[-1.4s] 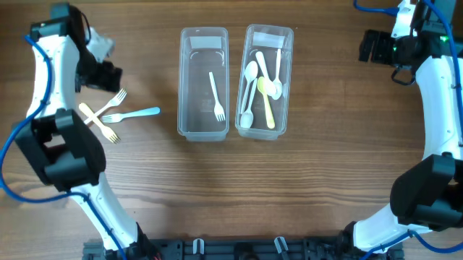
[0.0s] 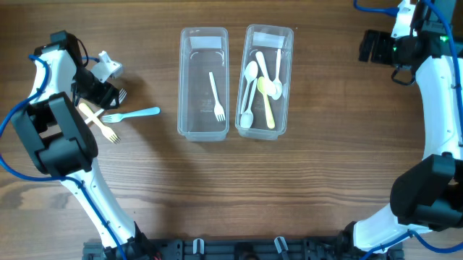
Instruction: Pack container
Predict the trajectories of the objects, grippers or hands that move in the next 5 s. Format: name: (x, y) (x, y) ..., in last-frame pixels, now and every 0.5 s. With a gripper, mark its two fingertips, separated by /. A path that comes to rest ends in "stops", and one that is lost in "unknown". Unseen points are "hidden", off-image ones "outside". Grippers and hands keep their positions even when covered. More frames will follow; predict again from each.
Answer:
white plastic fork: (106, 105) (104, 89) (102, 72) (140, 59) (198, 78) (208, 92) stops
yellow plastic fork: (100, 123) (100, 123) (100, 123) (100, 123) (100, 123) hidden hidden hidden (98, 123) (98, 123) (120, 83)
robot's left gripper: (103, 97)/(119, 106) (108, 104)/(116, 109) (110, 99)/(110, 99) (139, 43)/(139, 43) (213, 67)/(221, 68) (164, 74)/(198, 69) (92, 102)/(118, 79) (83, 120)/(103, 95) (91, 125)/(104, 106) (94, 121)/(95, 120) (76, 74)/(77, 73)

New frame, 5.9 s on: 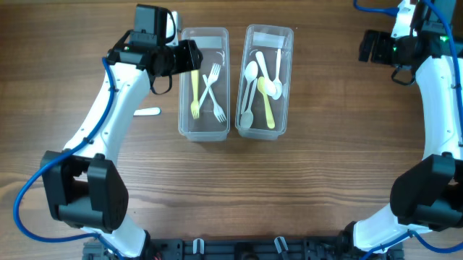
white plastic fork: (207, 86) (207, 86) (206, 85) (206, 85) (206, 85) (206, 85) (206, 85) (207, 85) (212, 85) (216, 84) (216, 84)
light blue plastic fork: (131, 113) (131, 113) (131, 113) (131, 113) (131, 113) (131, 93) (155, 32) (200, 65) (206, 78) (203, 77) (203, 77)
robot's left gripper: (183, 58)/(201, 54) (123, 98)/(133, 77) (133, 123)/(133, 102) (125, 126)/(123, 107) (124, 113)/(124, 112) (114, 100)/(114, 100) (163, 18)/(163, 18) (198, 46)/(204, 47) (145, 35)/(176, 31) (74, 41)/(106, 28) (74, 41)/(106, 28)

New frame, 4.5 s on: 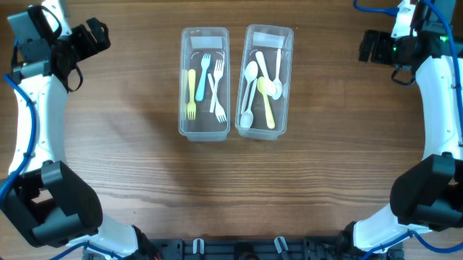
robot's left gripper: (74, 41)/(106, 28) (74, 41)/(106, 28) (74, 41)/(106, 28) (74, 41)/(106, 28) (73, 41)/(105, 28) (73, 41)/(105, 28) (73, 41)/(105, 28) (73, 41)/(105, 28) (73, 41)/(105, 28) (71, 48)/(104, 34) (61, 119)/(108, 109)
robot's right gripper: (361, 47)/(399, 52) (361, 47)/(399, 52) (361, 47)/(399, 52) (361, 42)/(399, 47) (413, 68)/outside (346, 128)/(393, 124) (326, 134)/(367, 127) stops

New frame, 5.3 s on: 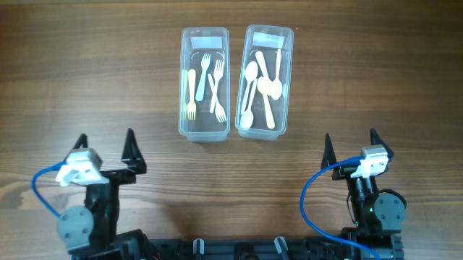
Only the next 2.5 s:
robot's left gripper: (85, 134)/(129, 129) (114, 134)/(153, 135) (119, 137)/(157, 138) stops

